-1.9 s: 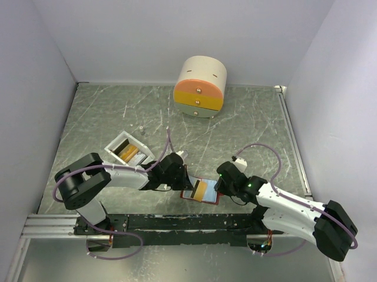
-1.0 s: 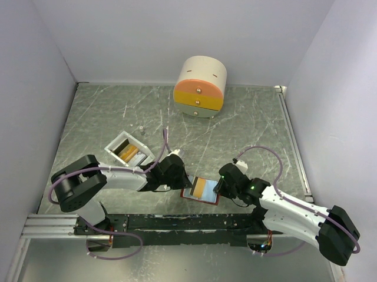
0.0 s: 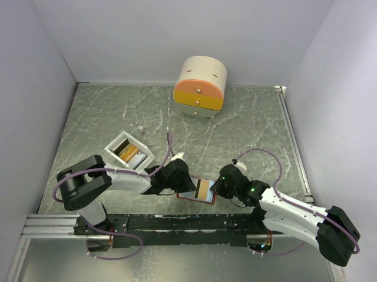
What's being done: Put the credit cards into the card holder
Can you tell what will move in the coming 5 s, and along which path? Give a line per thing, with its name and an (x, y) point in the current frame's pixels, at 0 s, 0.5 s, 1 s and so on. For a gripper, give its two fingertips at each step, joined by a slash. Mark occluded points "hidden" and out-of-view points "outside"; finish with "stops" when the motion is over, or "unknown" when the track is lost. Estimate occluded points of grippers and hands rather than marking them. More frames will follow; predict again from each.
robot's left gripper: (196, 189)/(196, 189) (192, 188)/(197, 188) (193, 186)/(199, 185) (193, 187)/(199, 187) (197, 188)/(198, 188) (193, 187)/(200, 187) (181, 164)/(196, 167) (139, 142)/(152, 148) (116, 139)/(127, 145) (120, 140)/(126, 145) (119, 141)/(124, 145)
robot's right gripper: (210, 189)/(214, 190) (210, 189)/(213, 190) (210, 188)/(213, 190) (209, 188)/(212, 190) (209, 188)/(212, 189) (210, 187)/(214, 188) (209, 180)/(218, 183) (210, 177)/(220, 180) stops

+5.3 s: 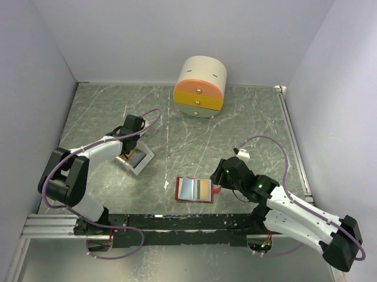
black card: hidden hidden hidden hidden (140, 139) (153, 153) (167, 169) (174, 173) (181, 176) (195, 182) (201, 184)
robot's left gripper: (119, 140)/(121, 142) (119, 140)/(119, 140) (120, 137)/(120, 137) (127, 135)/(127, 135) (138, 136)/(138, 136) (159, 154)/(159, 154) (164, 168)/(164, 168) (168, 169)/(168, 169) (168, 171)/(170, 169) (178, 184)/(178, 184) (182, 191)/(182, 191)
robot's right gripper: (212, 177)/(222, 179) (212, 177)/(222, 179) (212, 177)/(222, 179) (208, 173)/(218, 174) (194, 167)/(201, 168) (186, 162)/(190, 163) (179, 162)/(183, 162) (178, 161)/(179, 161) (184, 164)/(185, 164) (198, 171)/(199, 171) (204, 173)/(205, 173)

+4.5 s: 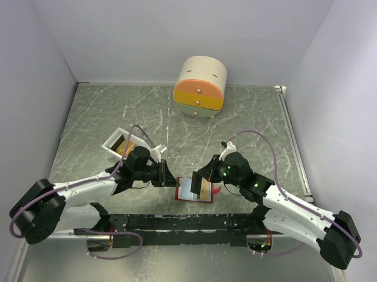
black card: (196, 183) (201, 184) (200, 185) (199, 186) (198, 188) stops
robot's left gripper: (179, 185)/(179, 185) (182, 191)/(182, 191) (180, 193)/(180, 193) (180, 194)/(180, 194) (180, 194)/(180, 194) (181, 194)/(181, 194) (181, 194)/(181, 194) (181, 194)/(181, 194) (181, 194)/(181, 194) stops
robot's right gripper: (199, 171)/(199, 171) (204, 173)/(205, 173) (202, 173)/(203, 173) (202, 174)/(202, 175) (202, 176)/(203, 177) (200, 178)/(201, 178) (199, 179)/(200, 179) (198, 179)/(198, 179) (197, 177)/(197, 178) (197, 176)/(197, 177) (196, 174)/(203, 175)

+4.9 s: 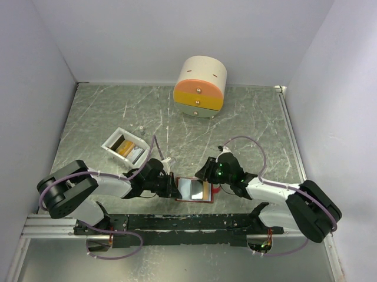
black card: (197, 189) (195, 190) (196, 190) (196, 190) (194, 190) (192, 190) (191, 190) (189, 190) stops
robot's right gripper: (196, 174)/(201, 176) (201, 181)/(205, 182) (199, 177)/(206, 179) (199, 183)/(204, 184) (196, 184)/(200, 184) (196, 185)/(201, 186) (192, 188)/(197, 189) (192, 188)/(196, 189) (191, 187)/(195, 189) (192, 185)/(198, 188) (188, 185)/(195, 188)

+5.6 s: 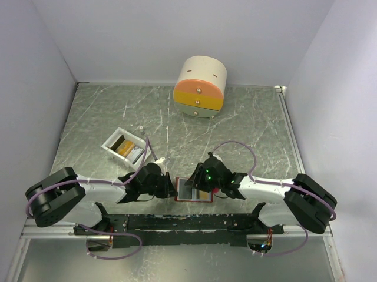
robot's left gripper: (178, 194)/(178, 194) (175, 193)/(177, 193) (178, 189)/(179, 189) (178, 192)/(179, 192) (178, 193)/(179, 193) (178, 193)/(179, 193) (174, 188)/(175, 188) (170, 179)/(173, 179) (157, 151)/(168, 153) (127, 139)/(135, 140) (118, 134)/(123, 136)
robot's right gripper: (186, 183)/(192, 186) (188, 181)/(196, 183) (199, 184)/(211, 187) (198, 185)/(209, 188) (194, 181)/(205, 184) (187, 183)/(196, 185) (182, 183)/(190, 185) (197, 183)/(208, 185) (194, 178)/(204, 178) (190, 175)/(200, 175) (187, 177)/(197, 177)

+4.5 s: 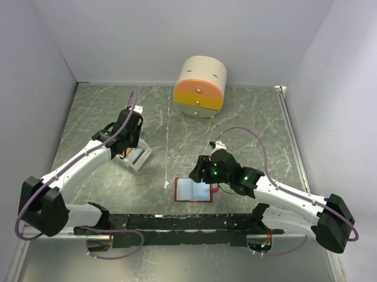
robot's left gripper: (126, 138)/(134, 140) (118, 133)/(123, 135) (119, 137)/(123, 139) (118, 136)/(120, 138) (118, 136)/(119, 136) (118, 136)/(118, 136) (122, 134)/(122, 134) (119, 133)/(119, 133) (117, 136)/(123, 139) (116, 138)/(121, 140) (117, 138)/(117, 138)

